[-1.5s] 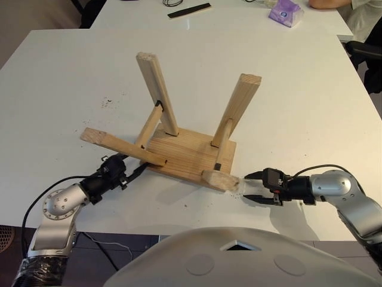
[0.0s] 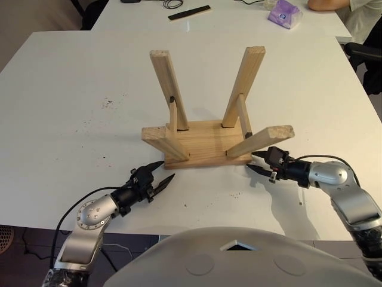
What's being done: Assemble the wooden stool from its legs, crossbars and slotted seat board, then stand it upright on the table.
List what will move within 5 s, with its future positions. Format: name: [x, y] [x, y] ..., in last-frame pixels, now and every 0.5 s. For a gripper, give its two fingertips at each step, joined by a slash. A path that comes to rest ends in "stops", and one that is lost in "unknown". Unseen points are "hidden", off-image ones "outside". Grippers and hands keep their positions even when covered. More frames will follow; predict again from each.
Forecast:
wooden stool: [208, 129] [207, 131] [205, 133] [200, 131] [195, 129] [191, 121] [194, 70] [218, 48] [225, 57] [229, 54] [243, 52]
left gripper: [164, 161]/[175, 173] [154, 155]/[168, 167] [144, 148]/[161, 161] [143, 154]/[157, 167] [143, 159]/[153, 171] [139, 159]/[150, 170] [130, 153]/[143, 162] [126, 151]/[139, 158] [125, 151]/[139, 158] [132, 128]/[146, 132] [127, 115]/[144, 118]
right gripper: [246, 164]/[251, 153] [252, 166]/[257, 154] [259, 168]/[263, 155] [245, 168]/[250, 154] [231, 168]/[239, 154] [218, 163]/[232, 153] [222, 88]/[227, 94] [251, 37]/[250, 54] [260, 45]/[259, 61] [285, 29]/[279, 55] [297, 66]/[294, 76]

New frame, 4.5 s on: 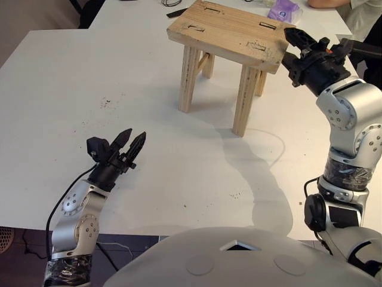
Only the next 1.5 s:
wooden stool: [229, 54] [243, 52] stops
left gripper: [132, 128]/[146, 132] [127, 115]/[144, 118] [127, 110]/[144, 112] [128, 105]/[148, 106]
right gripper: [285, 29]/[279, 55] [297, 66]/[294, 76] [287, 93]/[300, 94] [279, 103]/[299, 103]

